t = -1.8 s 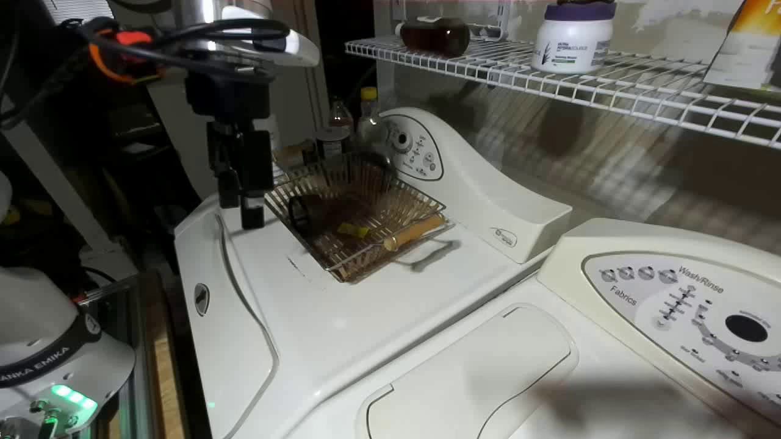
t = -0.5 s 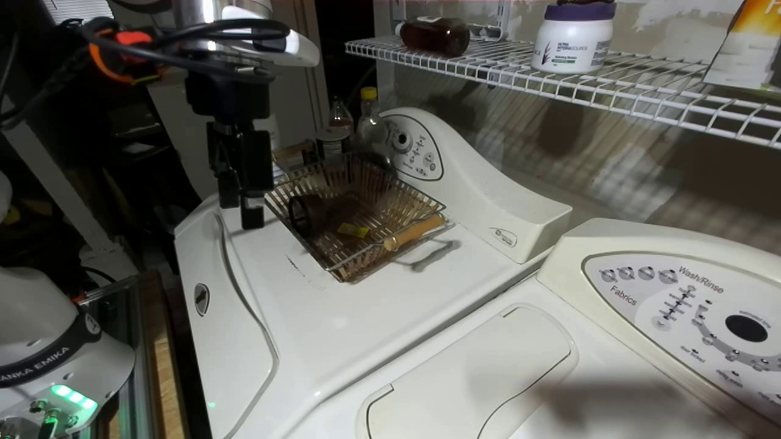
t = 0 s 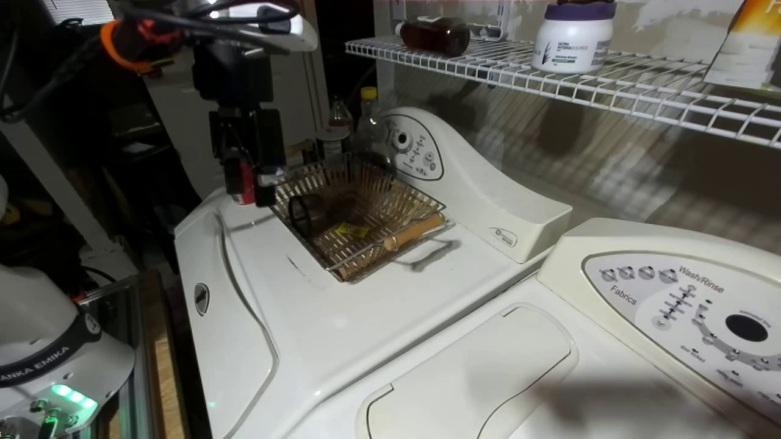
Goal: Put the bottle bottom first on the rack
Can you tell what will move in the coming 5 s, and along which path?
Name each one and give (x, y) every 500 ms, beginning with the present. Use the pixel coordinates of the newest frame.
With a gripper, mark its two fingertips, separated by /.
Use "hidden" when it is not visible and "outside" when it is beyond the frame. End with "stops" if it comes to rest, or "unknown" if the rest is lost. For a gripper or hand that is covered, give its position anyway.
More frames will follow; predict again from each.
gripper: (266, 207)/(239, 196) (292, 103)/(253, 118) (317, 34)/(275, 60) outside/(314, 27) outside/(333, 22) outside/(334, 20) outside/(343, 8) outside/(363, 3) outside/(377, 15) outside/(383, 22) (425, 10)/(389, 32)

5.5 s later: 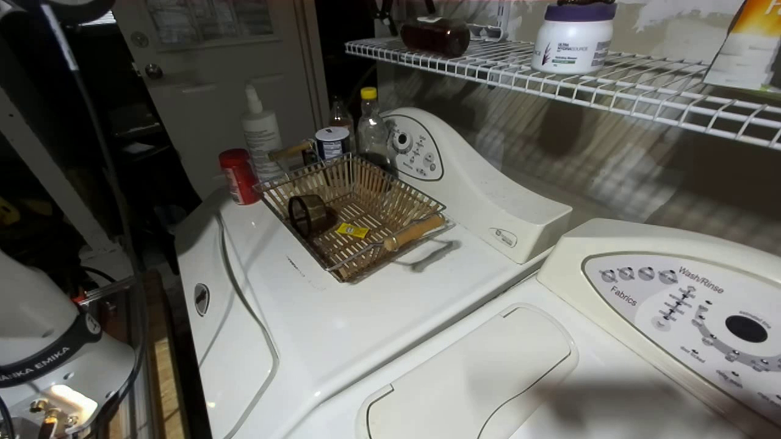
dark brown bottle: (434, 35) (437, 29) (440, 23) (446, 12) hidden (466, 0) (464, 1) (450, 5) (442, 9) (436, 14) (430, 18)
gripper: (431, 11)/(397, 33) (432, 22)/(399, 41) (430, 24)/(410, 36) outside/(425, 6) outside outside outside outside outside outside outside

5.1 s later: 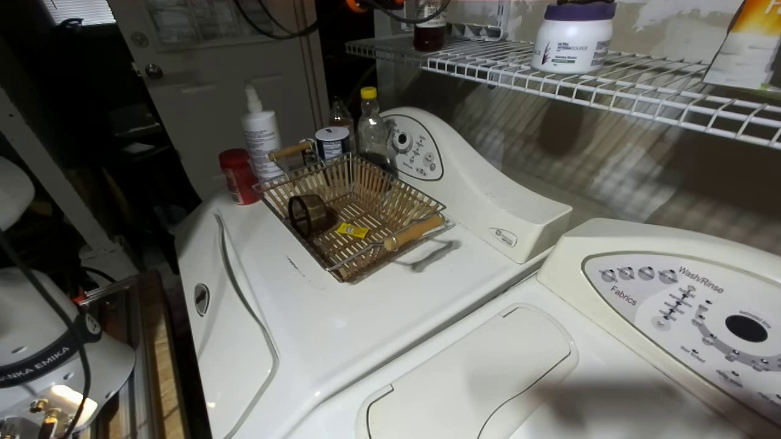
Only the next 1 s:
gripper: outside outside outside/(374, 1)

